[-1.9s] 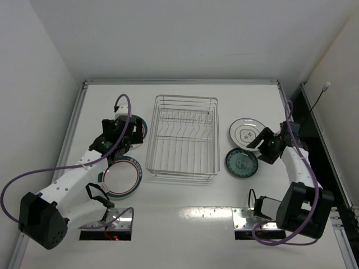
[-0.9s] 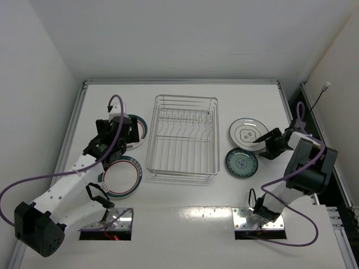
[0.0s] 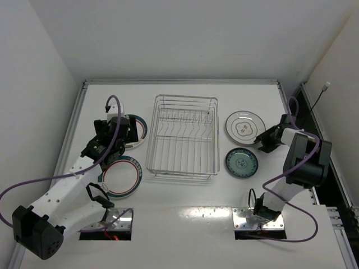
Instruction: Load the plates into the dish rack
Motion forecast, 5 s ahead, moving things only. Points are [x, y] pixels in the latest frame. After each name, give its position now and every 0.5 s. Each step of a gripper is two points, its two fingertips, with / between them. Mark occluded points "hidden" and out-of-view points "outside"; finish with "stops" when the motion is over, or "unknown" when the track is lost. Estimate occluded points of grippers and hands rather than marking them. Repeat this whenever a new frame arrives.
white plate with thin dark rim: [245, 128] [239, 120] [241, 101] [209, 105] [213, 103] [211, 109] [208, 115] [213, 106] [213, 112] [213, 121] [228, 125]
wire dish rack: [183, 137] [183, 137] [183, 137] [183, 137] [183, 137] [183, 137] [185, 137] [186, 137] [186, 137] [188, 138] [200, 141]
robot's right gripper: [255, 141]/[258, 147] [250, 132]/[250, 132] [252, 108]/[252, 108] [224, 109]/[224, 109] [227, 100]/[227, 100] [224, 104]/[224, 104] [215, 113]/[215, 113] [232, 91]/[232, 91] [223, 106]/[223, 106] [220, 110]/[223, 110] [259, 128]/[271, 134]

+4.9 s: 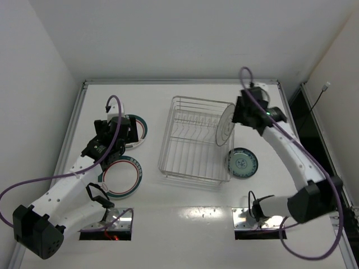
white plate with thin dark rim: [225, 125] [234, 127] [224, 126] [215, 123] [206, 120] stops
small blue-green patterned plate: [242, 163] [242, 163] [242, 163] [242, 163] [242, 163] [242, 163] [242, 163] [238, 159] [242, 150] [220, 118] [199, 92]
wire dish rack: [198, 140] [207, 143] [195, 141] [186, 138] [179, 137] stops
robot's right gripper: [239, 118]/[252, 121] [243, 154]/[251, 161] [231, 145]/[235, 149] [223, 129]/[228, 134] [216, 111]/[222, 116] [240, 144]/[246, 150] [257, 160]/[261, 167] [248, 167]/[249, 169] [250, 159]/[250, 159] [246, 108]/[246, 108] [209, 97]/[209, 97]

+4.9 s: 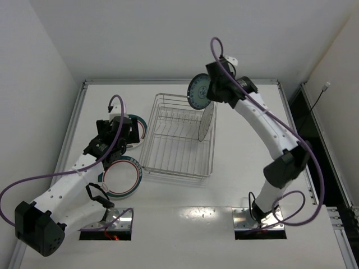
white plate with thin dark rim: [206, 120] [206, 120] [206, 120] [206, 120] [206, 120] [208, 120] [211, 120] [213, 119] stops
small blue-green patterned plate: [200, 91] [196, 96] [199, 100] [202, 102] [200, 99] [205, 105] [208, 110] [207, 116] [206, 122] stops
wire dish rack: [179, 137] [179, 137] [179, 137] [179, 137] [179, 137] [184, 138] [190, 139] [193, 140] stops
robot's left gripper: [110, 134]/[131, 132] [109, 133]/[131, 131] [111, 134]/[132, 132] [116, 133]/[136, 132] [140, 145]/[145, 146] [150, 153]/[150, 153] [160, 160]/[160, 160] [164, 162]/[164, 162] [157, 165]/[171, 160] [132, 142]/[152, 135] [91, 138]/[105, 123]
robot's right gripper: [213, 95]/[213, 95] [205, 98]/[205, 98] [208, 101]/[208, 101] [212, 102]/[212, 102] [209, 96]/[209, 96] [212, 102]/[212, 102] [216, 107]/[216, 107] [213, 114]/[213, 114] [210, 119]/[214, 118] [209, 104]/[221, 102] [206, 151]/[216, 147]

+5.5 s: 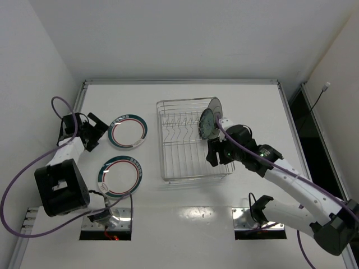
white plate with green and red rim: [128, 132] [128, 132] [128, 132] [130, 130] [134, 123] [134, 109] [146, 108] [168, 118] [182, 118] [215, 102] [213, 111]
robot's left gripper: [99, 142]/[109, 128] [107, 147]/[115, 136] [108, 145]/[115, 135] [117, 141]/[120, 134] [120, 136]/[120, 136] [119, 120]/[119, 120] [134, 122]/[134, 122] [147, 122]/[147, 122] [152, 126]/[153, 126] [133, 117]/[142, 115] [121, 121]/[132, 118]
robot's right gripper: [207, 158]/[218, 154] [204, 164]/[215, 160] [206, 162]/[217, 159] [206, 164]/[216, 160] [206, 163]/[216, 160] [205, 166]/[215, 162] [185, 129]/[196, 124] [180, 122]/[190, 119] [186, 116]/[186, 116] [227, 98]/[227, 98] [216, 108]/[216, 108]

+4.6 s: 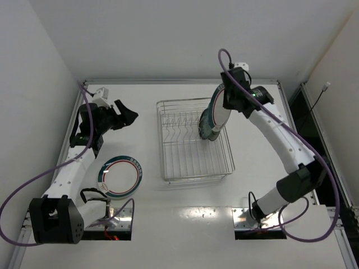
white plate with green and red rim: [221, 105] [211, 113] [203, 119] stops
robot's left gripper: [126, 117]/[136, 114] [121, 121]/[132, 118] [114, 126]/[127, 120] [93, 141]/[107, 130] [98, 162]/[108, 148] [105, 171]/[114, 156] [106, 182]/[114, 165] [104, 182]/[112, 164] [96, 187]/[107, 168] [105, 193]/[116, 176] [110, 195]/[122, 179]
robot's right gripper: [230, 102]/[230, 102] [215, 107]/[215, 107] [206, 114]/[207, 114] [202, 108]/[217, 105] [209, 108]/[230, 104] [210, 125]/[229, 119] [209, 129]/[228, 122] [206, 132]/[225, 125] [203, 136]/[220, 128] stops

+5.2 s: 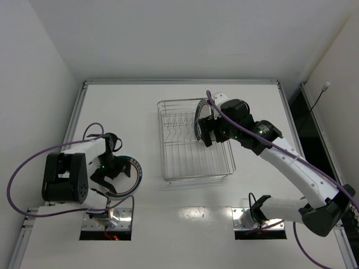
white plate with green and red rim: [120, 177] [126, 175] [132, 168] [133, 156] [133, 155] [133, 155] [134, 155] [139, 148] [130, 128] [136, 122] [150, 124]
robot's left gripper: [117, 192]/[129, 178] [129, 185]/[140, 173] [136, 175]/[146, 165] [134, 139]/[144, 130] [108, 143]/[120, 128] [107, 171]/[118, 156] [117, 173]/[124, 165] [130, 156]/[131, 156] [111, 131]/[111, 131] [118, 129]/[118, 129] [139, 133]/[139, 133]
robot's right gripper: [202, 137]/[219, 129] [203, 138]/[220, 130] [205, 139]/[222, 130] [207, 140]/[224, 131] [207, 141]/[225, 132] [207, 141]/[224, 133] [207, 142]/[224, 133] [207, 142]/[224, 133] [199, 144]/[214, 136] [176, 136]/[185, 137] [169, 132]/[176, 135]

